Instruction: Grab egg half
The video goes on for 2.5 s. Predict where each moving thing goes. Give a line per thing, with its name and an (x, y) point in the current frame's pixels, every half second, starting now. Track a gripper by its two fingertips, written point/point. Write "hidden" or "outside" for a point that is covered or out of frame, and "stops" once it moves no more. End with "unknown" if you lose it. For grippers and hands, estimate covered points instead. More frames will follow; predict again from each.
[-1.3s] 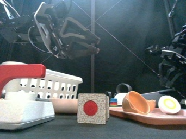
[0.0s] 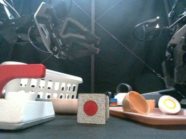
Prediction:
white egg half with yellow yolk: (169, 105) (169, 105) (170, 105) (169, 104) (168, 103) (155, 89)
right gripper: (169, 88)/(178, 84) (163, 100)/(172, 100) (165, 106)/(177, 114) (165, 105)/(175, 114) (164, 105)/(174, 114) (153, 91)/(159, 97)

